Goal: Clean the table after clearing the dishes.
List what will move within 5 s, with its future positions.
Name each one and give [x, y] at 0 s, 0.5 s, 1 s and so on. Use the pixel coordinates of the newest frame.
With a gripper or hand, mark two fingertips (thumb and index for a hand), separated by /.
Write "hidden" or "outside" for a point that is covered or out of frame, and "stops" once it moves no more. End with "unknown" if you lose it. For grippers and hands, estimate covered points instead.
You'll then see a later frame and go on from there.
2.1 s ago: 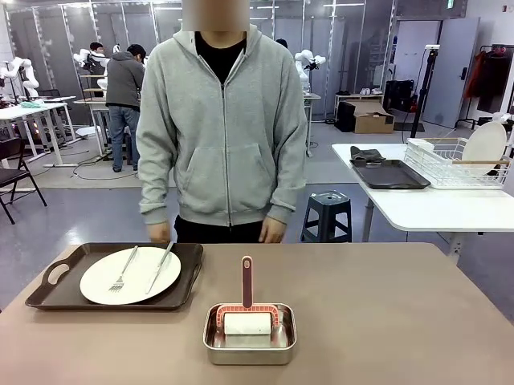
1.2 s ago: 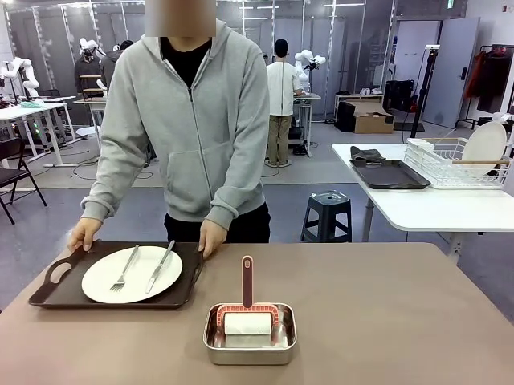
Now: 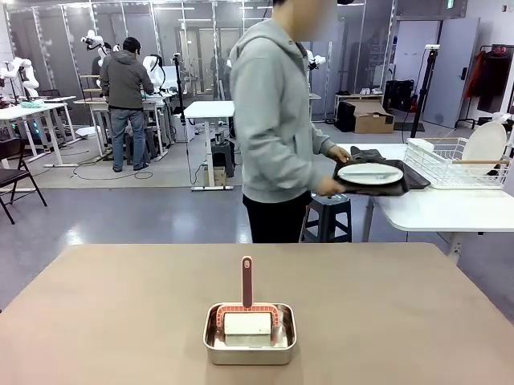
dark brown serving tray: [371, 176] [384, 166] [388, 171] stops
round white plate: [370, 173] [380, 163] [385, 168] stops
silver fork: [369, 174] [379, 164] [384, 168] stops
silver table knife: [373, 172] [379, 162] [383, 167] [385, 168] [385, 168] [385, 168] [384, 169] [389, 155] [389, 140] [386, 129] [381, 126]
dark gray cloth: [366, 155] [366, 155] hidden [366, 155] [366, 155] hidden hidden hidden [388, 141] [384, 134] [377, 137]
hand on the left: [345, 188]/[339, 193] [382, 175]/[377, 181] [387, 180]/[381, 188] [381, 186]/[375, 193] [365, 199]/[359, 205] [386, 176]/[381, 181] [390, 171]/[385, 176] [398, 149]/[394, 156] [386, 139]/[384, 145] [382, 128]/[380, 134] [377, 123]/[376, 128]
hand on the right: [342, 160]/[351, 160] outside outside [353, 149]/[359, 150] [358, 150]/[365, 150] outside outside outside [381, 135]/[390, 138] [379, 125]/[389, 128] [374, 122]/[384, 125]
robot's left gripper: outside [92, 214]/[96, 205] [154, 275]/[165, 256] [155, 273]/[166, 254] [180, 274]/[194, 253] [219, 276]/[229, 259] [233, 272]/[242, 258] [242, 279]/[249, 266] [243, 290]/[251, 277] [244, 291]/[250, 279] [246, 293]/[249, 286]

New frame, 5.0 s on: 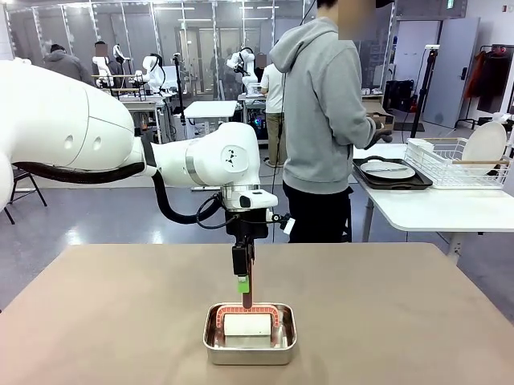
silver fork: [387, 170] [387, 170] [387, 170] [387, 170] [390, 167] [394, 158] [388, 139] [382, 130] [375, 131] [374, 130] [422, 125]
silver table knife: [381, 126] [396, 115] [413, 133] [419, 148] stops
pink-handled lint roller: [247, 304] [247, 303] [247, 298] [224, 248] [206, 243] [194, 251] [187, 256] [179, 263] [173, 269] [169, 278] [155, 279]
dark gray cloth: [377, 137] hidden [361, 139] hidden hidden hidden [388, 143] [383, 134] [381, 144] [377, 136] hidden
hand on the left: [377, 123]/[376, 128] [394, 118]/[393, 125] [418, 124]/[415, 133] [392, 160]/[386, 166] [393, 164]/[388, 169] [402, 153]/[399, 159] [390, 136]/[388, 143] [380, 130]/[379, 137] [375, 131]/[374, 136] [376, 128]/[375, 135] [429, 119]/[425, 128]
hand on the right: [374, 122]/[384, 125] outside [358, 134]/[365, 137] outside outside outside outside [373, 115]/[381, 119] outside outside outside
robot's left gripper: [246, 293]/[249, 286] [247, 290]/[248, 289] [247, 287]/[247, 286] [228, 227]/[225, 225] [187, 237]/[180, 237] [188, 236]/[181, 237] [184, 244]/[177, 244] [173, 249]/[167, 250] [167, 256]/[161, 258] [161, 266]/[155, 269] [147, 267]/[141, 270]

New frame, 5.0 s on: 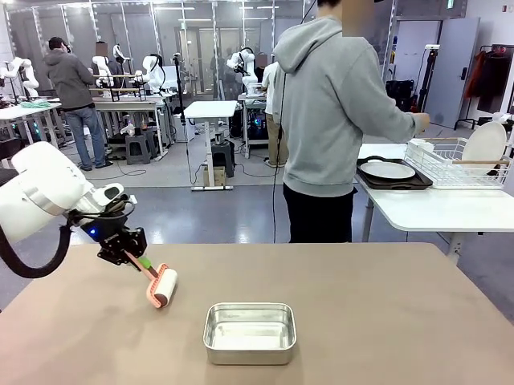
round white plate: [388, 170] [388, 170] [387, 169] [384, 159] [393, 148] [395, 139] [391, 138] [407, 137] [466, 118] [479, 141] [477, 152]
silver fork: [422, 125] [422, 136] [422, 148] stops
pink-handled lint roller: [155, 279] [121, 279] [87, 278] [47, 278] [40, 249] [37, 242] [38, 244] [38, 244] [58, 232] [114, 222] [176, 260]
dark gray cloth: hidden hidden hidden [382, 135] hidden [379, 129] [387, 127] [387, 145] [370, 147] hidden hidden
hand on the left: [429, 119]/[425, 128] [416, 144]/[411, 153] [403, 170]/[398, 178] [394, 154]/[396, 162] [395, 142]/[393, 151] [395, 131]/[391, 141] [390, 127]/[386, 138] [402, 130]/[398, 140] [465, 115]/[464, 124] [488, 127]/[482, 137] [496, 131]/[488, 144]
robot's left gripper: [147, 267]/[141, 270] [116, 267]/[110, 270] [80, 267]/[73, 269] [42, 266]/[35, 267] [29, 246]/[22, 245] [32, 226]/[24, 225] [33, 231]/[25, 231] [33, 231]/[25, 230] [48, 223]/[41, 222] [111, 207]/[109, 202] [171, 246]/[174, 239]

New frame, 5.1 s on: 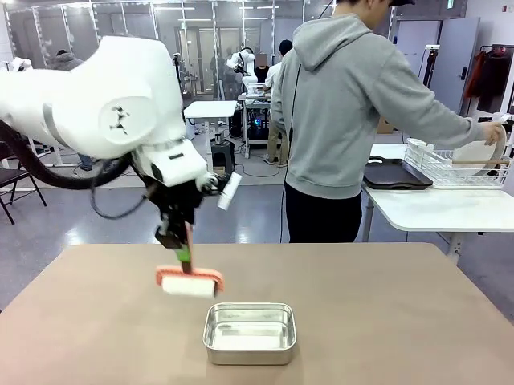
pink-handled lint roller: [189, 269] [200, 278] [222, 286] [240, 294] [246, 298] [243, 299] [243, 301] stops
hand on the left: [498, 132]/[489, 144] [455, 178]/[447, 187] [393, 193]/[384, 199] [353, 202]/[343, 207] [349, 202]/[338, 206] [340, 203]/[328, 206] [315, 214]/[304, 218] [249, 234]/[241, 240] [223, 238]/[220, 245] [211, 236]/[209, 244] [186, 239]/[182, 247]
hand on the right: outside outside outside outside outside outside [335, 193]/[339, 198] [323, 214]/[325, 219] [315, 233]/[318, 240] [302, 240]/[307, 246] [284, 240]/[288, 247]
robot's left gripper: [185, 259]/[188, 252] [195, 266]/[199, 259] [210, 276]/[212, 270] [240, 283]/[241, 278] [245, 288]/[246, 283] [242, 289]/[244, 284] [243, 291]/[245, 287] [244, 291]/[245, 287] [241, 288]/[244, 280] [240, 280]/[245, 267] [240, 277]/[245, 263]

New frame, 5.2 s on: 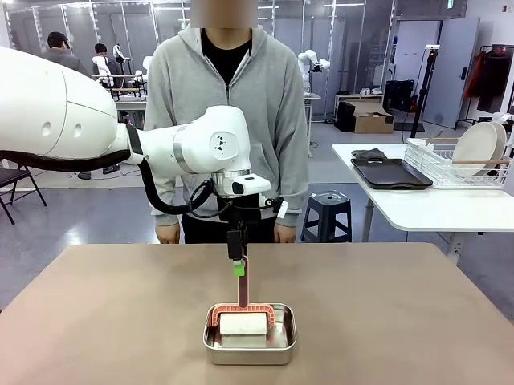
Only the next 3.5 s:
hand on the left: [176, 240]/[171, 248] [196, 240]/[191, 248] [200, 240]/[195, 248] stops
hand on the right: [276, 240]/[281, 247] [283, 240]/[288, 247] [285, 240]/[290, 247] [287, 240]/[292, 247] stops
robot's left gripper: [240, 276]/[245, 261] [240, 277]/[245, 263] [240, 277]/[245, 263] [218, 233]/[219, 229] [97, 191]/[111, 209] outside/[5, 239] outside outside

